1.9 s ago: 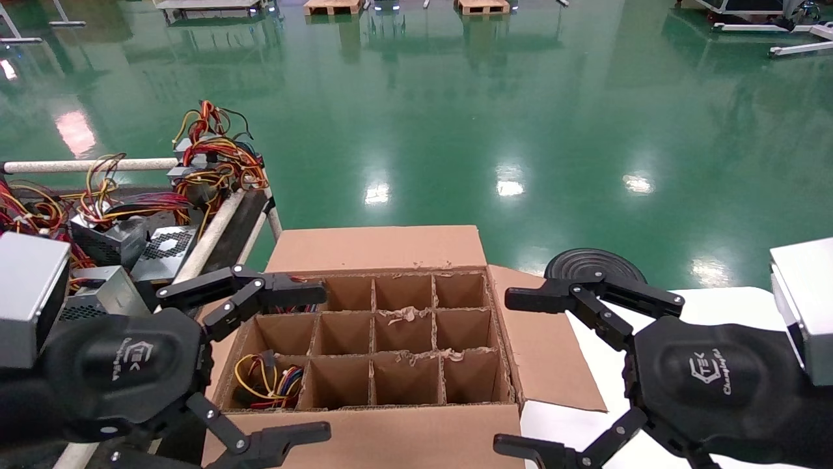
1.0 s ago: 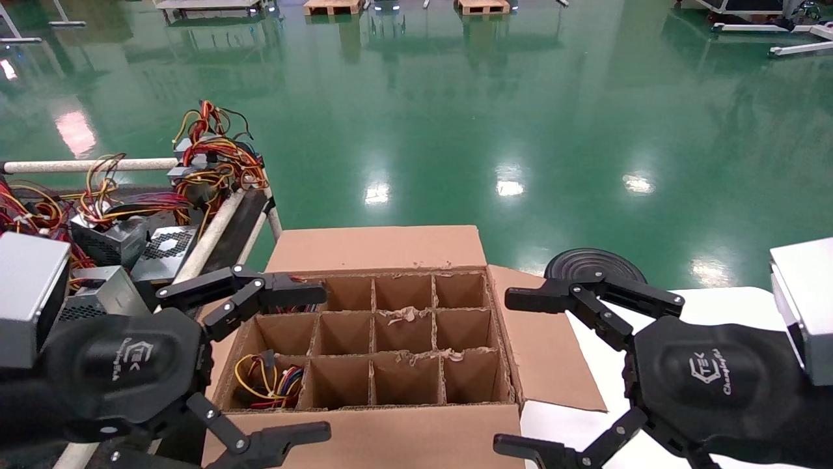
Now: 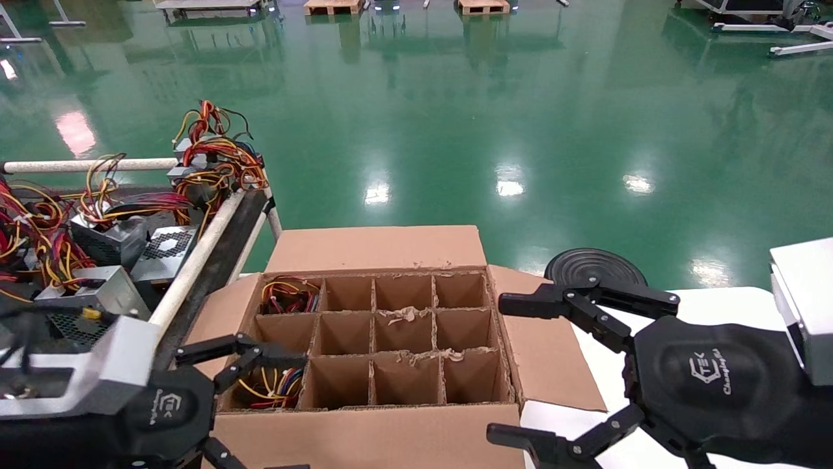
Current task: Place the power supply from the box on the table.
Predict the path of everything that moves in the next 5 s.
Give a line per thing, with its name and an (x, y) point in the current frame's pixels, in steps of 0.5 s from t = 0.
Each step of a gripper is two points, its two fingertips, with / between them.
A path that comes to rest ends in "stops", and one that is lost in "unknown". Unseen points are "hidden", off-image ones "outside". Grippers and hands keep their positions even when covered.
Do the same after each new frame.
robot's left gripper: (307, 463)/(307, 372) (274, 461)/(284, 382) (251, 448)/(268, 375) (231, 437)/(250, 367) (223, 421)/(243, 355) (230, 401)/(247, 338) (242, 391)/(259, 329) (251, 403)/(267, 341) (252, 407)/(269, 346) (256, 407)/(273, 348) (264, 401)/(278, 354)
robot's right gripper: (600, 467)/(597, 340) (588, 447)/(587, 350) (576, 416)/(576, 371) (573, 398)/(573, 387) stops

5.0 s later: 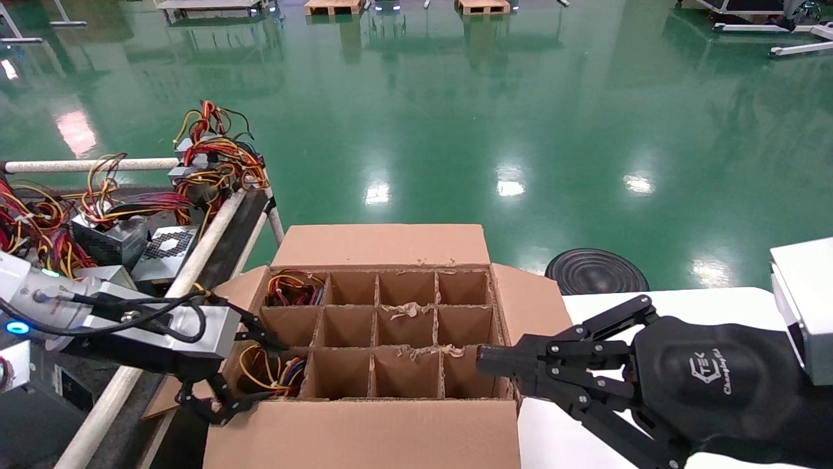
grey power supply with cables: (275, 378) (275, 378) (276, 371) (280, 349) (284, 328) (303, 257) (306, 149) (111, 65) (19, 38) hidden hidden
robot's left gripper: (264, 401)/(278, 354) (272, 389)/(279, 364) (276, 366)/(278, 359) (277, 315)/(278, 311) (282, 244)/(283, 240) (278, 136)/(279, 131) outside outside outside outside outside

